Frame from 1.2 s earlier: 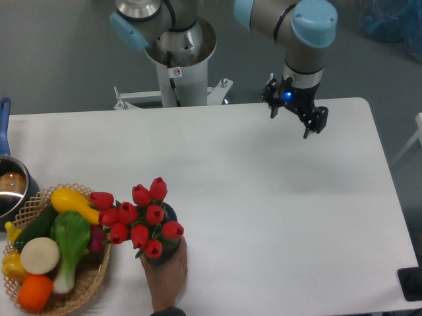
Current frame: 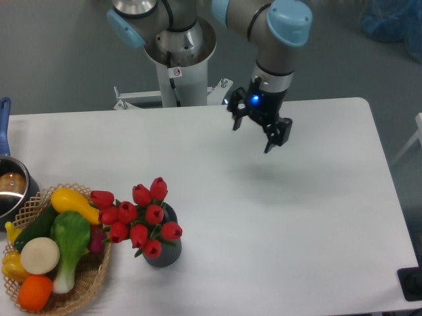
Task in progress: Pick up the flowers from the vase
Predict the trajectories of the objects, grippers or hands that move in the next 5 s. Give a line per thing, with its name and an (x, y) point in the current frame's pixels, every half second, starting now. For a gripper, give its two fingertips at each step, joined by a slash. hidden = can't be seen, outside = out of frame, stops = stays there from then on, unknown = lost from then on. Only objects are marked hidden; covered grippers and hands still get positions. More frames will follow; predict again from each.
red tulip bouquet: (138, 219) (138, 219) (138, 219) (138, 219) (138, 219) (138, 219) (139, 219) (140, 215) (138, 205) (130, 191) (123, 179)
dark grey ribbed vase: (162, 236) (162, 236) (162, 236) (162, 236) (162, 236) (162, 236) (162, 236) (162, 236) (161, 235) (158, 233) (155, 230)
gripper: (266, 148)/(237, 128) (235, 166)/(206, 144) (196, 189)/(166, 163) (179, 203)/(149, 174) (177, 222)/(146, 190) (172, 228)/(142, 195) (156, 221)/(145, 210) (155, 215)/(155, 215) (151, 202)/(151, 202) (141, 189)/(141, 189) (136, 181)/(136, 181)

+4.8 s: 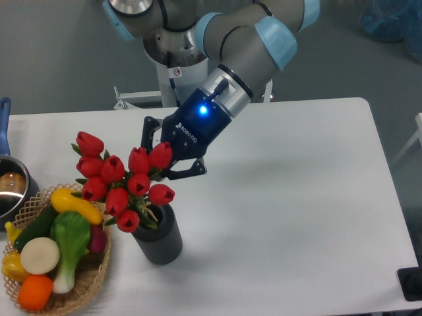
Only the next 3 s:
red tulip bouquet: (125, 184) (123, 175) (126, 168) (162, 155) (237, 139) (301, 138) (316, 151)
dark grey ribbed vase: (157, 232) (156, 226) (158, 222) stops
gripper: (139, 185)/(139, 185) (133, 178)/(133, 178) (134, 171)/(134, 171) (153, 162)/(153, 162) (244, 143)/(244, 143) (309, 140)/(309, 140) (331, 150)/(331, 150)

